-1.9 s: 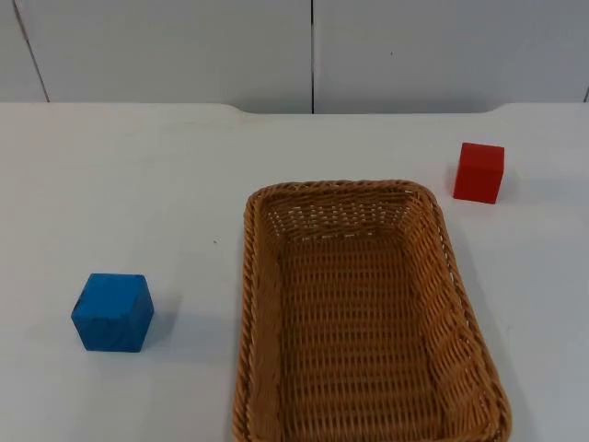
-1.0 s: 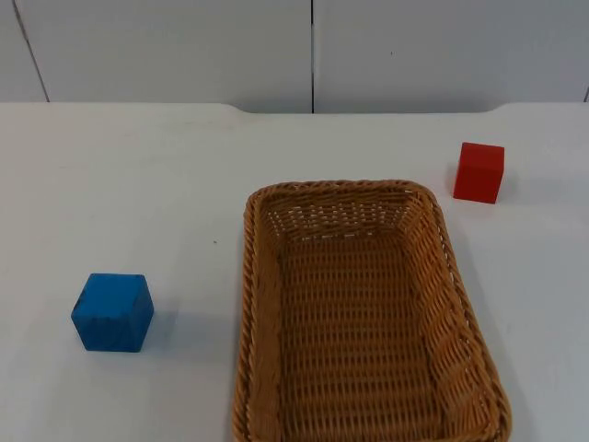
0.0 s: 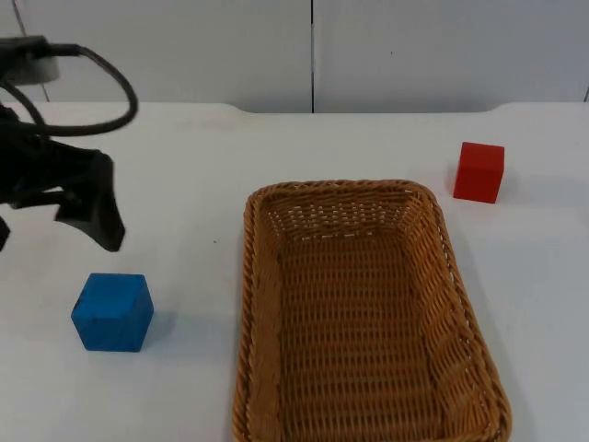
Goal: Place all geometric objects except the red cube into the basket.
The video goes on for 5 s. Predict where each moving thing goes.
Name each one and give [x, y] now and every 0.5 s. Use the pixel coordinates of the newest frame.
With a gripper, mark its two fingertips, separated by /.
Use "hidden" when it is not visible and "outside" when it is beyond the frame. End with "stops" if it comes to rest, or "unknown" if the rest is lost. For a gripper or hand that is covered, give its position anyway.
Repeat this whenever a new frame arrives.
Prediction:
blue cube: [113, 312] [113, 312] [113, 312] [97, 241] [80, 174] [173, 196] [294, 240] [338, 348] [337, 355] stops
left gripper: [116, 250]/[0, 249] [135, 285]/[37, 283] [155, 321]/[74, 317] [137, 248]/[54, 242] [121, 177]/[35, 172] [211, 206]/[133, 188] [327, 258]/[260, 224] [367, 369]/[305, 329] [382, 408]/[286, 323] [381, 349]/[283, 270] [322, 273]/[220, 215]

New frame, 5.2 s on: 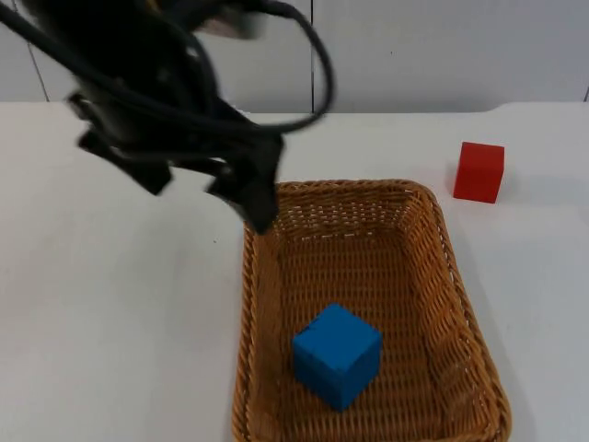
left gripper: [263, 232]/[159, 192] [62, 197]/[0, 183] [12, 197]/[0, 189] [6, 185]/[0, 179] [5, 179]/[0, 173] [6, 178]/[0, 172] stops

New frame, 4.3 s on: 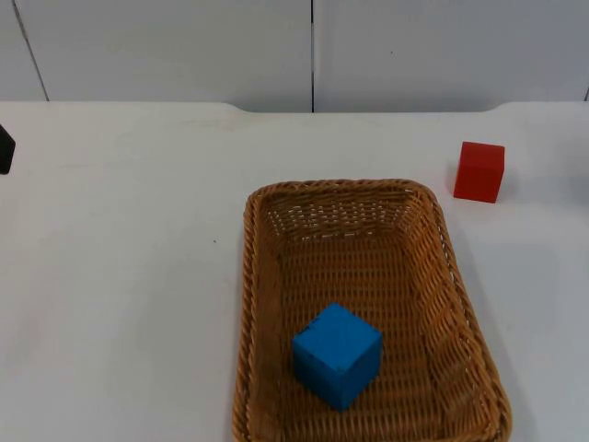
green ball: hidden hidden [560, 72] [420, 169] [382, 230] [358, 272] [358, 281] [364, 282] [392, 282] [400, 283] [400, 283]
right gripper: outside outside [523, 85]/[576, 61] [388, 186]/[433, 158] [348, 245]/[399, 216] [320, 261]/[386, 228] [324, 127]/[401, 97] outside outside outside outside

